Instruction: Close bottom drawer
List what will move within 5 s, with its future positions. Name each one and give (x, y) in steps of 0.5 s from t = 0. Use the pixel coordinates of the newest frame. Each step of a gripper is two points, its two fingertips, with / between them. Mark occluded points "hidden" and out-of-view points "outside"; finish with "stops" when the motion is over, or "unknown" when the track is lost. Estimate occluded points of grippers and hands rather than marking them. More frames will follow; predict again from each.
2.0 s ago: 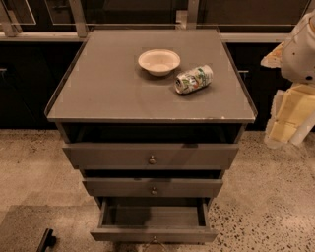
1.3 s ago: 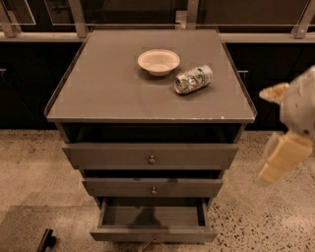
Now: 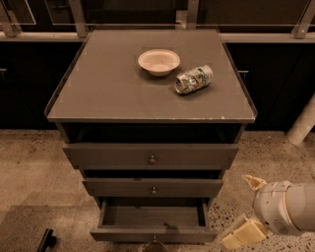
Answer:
robot gripper with yellow fingers: (244, 177)/(222, 242) (239, 197)/(215, 249) (230, 208)/(210, 249) (224, 215)/(204, 249) (216, 222)/(202, 245) (210, 228)/(206, 236) (207, 230)/(207, 233) (207, 232)/(206, 236) (205, 236)/(204, 239) (202, 238)/(201, 241) (198, 240)/(197, 244)

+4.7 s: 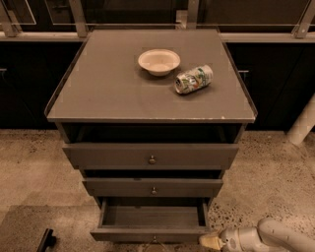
gray drawer with metal knob: (154, 221) (154, 221) (154, 221) (154, 219) (154, 219) (154, 218) (154, 218) (154, 213) (154, 210) stops
robot gripper with yellow fingers: (200, 237)/(200, 241) (197, 239)/(197, 243) (196, 237)/(196, 240) (196, 233)/(196, 236) (196, 238)/(195, 241) (197, 240)/(197, 243) (197, 237)/(197, 240) (197, 228)/(196, 231) (196, 221)/(195, 225) (197, 219)/(196, 222) (197, 216)/(196, 219)

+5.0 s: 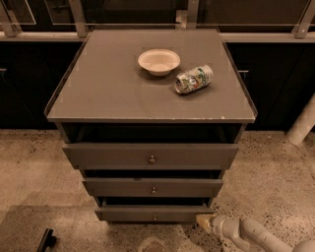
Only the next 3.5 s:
robot gripper with yellow fingers: (197, 216)/(196, 219) (196, 214)/(195, 217) (192, 209)/(191, 212) (191, 209)/(190, 212) (190, 208)/(189, 211) (190, 206)/(189, 209) (193, 203)/(192, 206) (208, 216)/(207, 219)

